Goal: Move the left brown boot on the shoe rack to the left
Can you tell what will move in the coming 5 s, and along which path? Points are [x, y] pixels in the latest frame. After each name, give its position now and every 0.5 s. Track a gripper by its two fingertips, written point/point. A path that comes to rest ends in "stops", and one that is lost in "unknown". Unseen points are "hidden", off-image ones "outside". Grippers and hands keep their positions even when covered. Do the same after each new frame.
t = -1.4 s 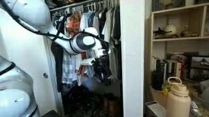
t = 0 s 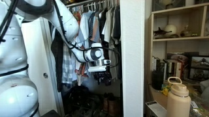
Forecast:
brown leather boot: [107, 103] [107, 103] [107, 103] [107, 103] [107, 103] [107, 103] [107, 103] [107, 103] [107, 103] [105, 102] [103, 100]
gripper: [109, 84]/[100, 84] [111, 87]/[102, 87] [109, 91]/[100, 91] [106, 95]/[98, 95] [106, 96]/[98, 96] [106, 97]/[98, 97] [107, 98]/[101, 99] [105, 98]/[103, 98] [104, 99]/[103, 99] [102, 96]/[102, 97] [102, 92]/[101, 92]

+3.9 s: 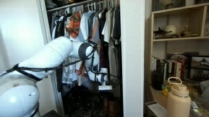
brown leather boot: [107, 103] [105, 102] [103, 100] [101, 99] [98, 98] [96, 97] [94, 98] [93, 99] [94, 99] [96, 100] [96, 100]
gripper: [104, 99]/[103, 99] [103, 97]/[102, 97] [102, 93]/[101, 93] [100, 91]/[100, 91] [97, 91]/[97, 91] [94, 91]/[94, 91] [91, 93]/[91, 93] [90, 93]/[90, 93] [93, 93]/[93, 94] [96, 91]/[95, 93] [99, 88]/[94, 92]

